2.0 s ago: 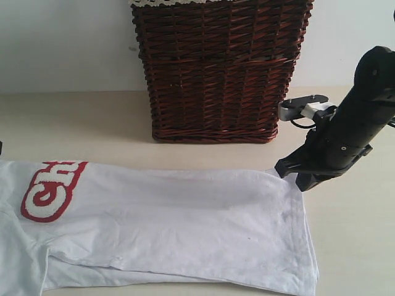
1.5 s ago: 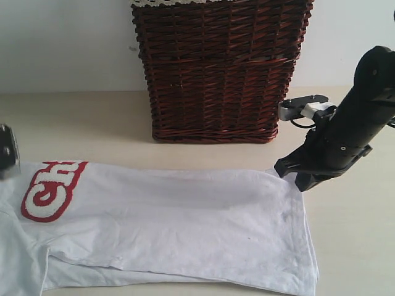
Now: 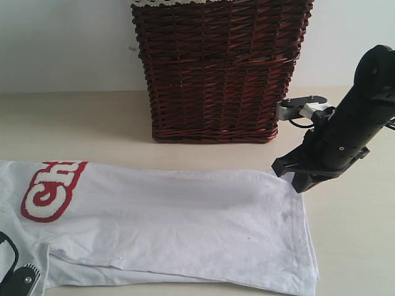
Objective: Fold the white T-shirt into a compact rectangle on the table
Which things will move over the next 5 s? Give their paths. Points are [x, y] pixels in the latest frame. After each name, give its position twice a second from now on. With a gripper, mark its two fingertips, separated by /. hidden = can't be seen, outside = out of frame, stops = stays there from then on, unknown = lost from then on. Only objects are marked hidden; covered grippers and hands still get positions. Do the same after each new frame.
white T-shirt with red lettering: [151, 226] [152, 226] [154, 225] [154, 224] [154, 224] [154, 224] [154, 224] [154, 224] [155, 224] [158, 223] [159, 223]
robot's left gripper: outside outside [31, 204]/[28, 207] [65, 186]/[36, 216] [51, 177]/[51, 177] [58, 257]/[58, 258] [71, 202]/[75, 206] outside outside/[7, 201] outside/[10, 202] outside
robot's right gripper: [296, 188]/[296, 188] [295, 188]/[296, 188] [295, 187]/[295, 187] [295, 186]/[295, 186] [294, 188]/[294, 188] [293, 189]/[293, 189] [293, 189]/[293, 189] [290, 187]/[291, 187] [289, 185]/[289, 185] stops

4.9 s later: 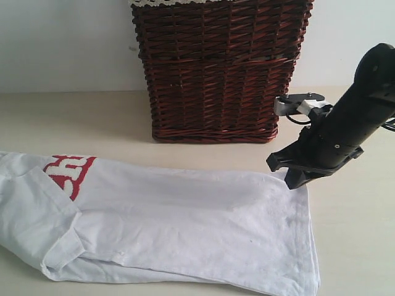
white T-shirt with red lettering: [159, 223] [159, 223] [164, 223] [160, 231] [139, 202] [209, 215] [233, 236] [240, 240] stops
robot's left gripper: outside outside/[8, 182] [11, 199]/[32, 193] outside/[1, 211] [20, 125]/[28, 123] [215, 161]/[224, 162] [275, 215]/[314, 241] [275, 228]/[277, 230] outside [288, 250]/[289, 250] [279, 222]/[279, 222]
robot's right gripper: [288, 185]/[288, 185] [285, 184]/[285, 184] [276, 152]/[276, 152] [278, 86]/[278, 86] [272, 85]/[272, 85] [281, 58]/[281, 58] [311, 20]/[311, 20] stops

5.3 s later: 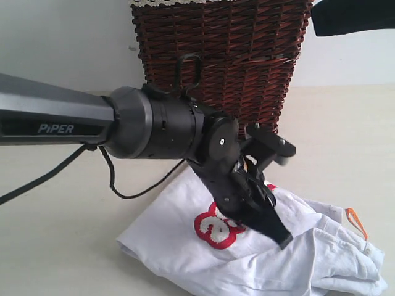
white T-shirt with red lettering: [242, 240] [246, 248] [246, 248] [246, 248] [246, 248] [246, 248] [246, 248] [246, 249] [244, 247] [234, 239] [220, 221]
robot's left gripper: [260, 223]/[260, 224] outside outside outside outside outside outside [280, 240]/[281, 241] [216, 211]/[216, 211] [185, 190]/[185, 190] [246, 258]/[247, 258]

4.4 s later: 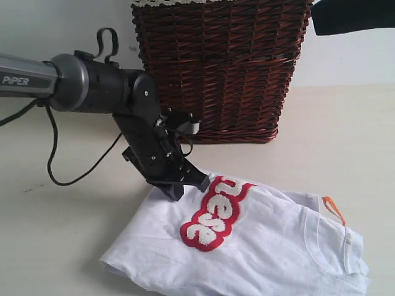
white T-shirt with red lettering: [237, 243] [222, 225] [208, 207] [197, 195] stops
robot's left gripper: [180, 200]/[180, 200] [238, 256]/[238, 256] [238, 209]/[238, 210] [220, 186]/[220, 187] [247, 108]/[248, 108] outside outside outside outside outside outside
robot's right gripper: [311, 19]/[311, 19] [311, 19]/[311, 19] [311, 19]/[311, 19] [311, 19]/[311, 19] outside outside outside outside stops

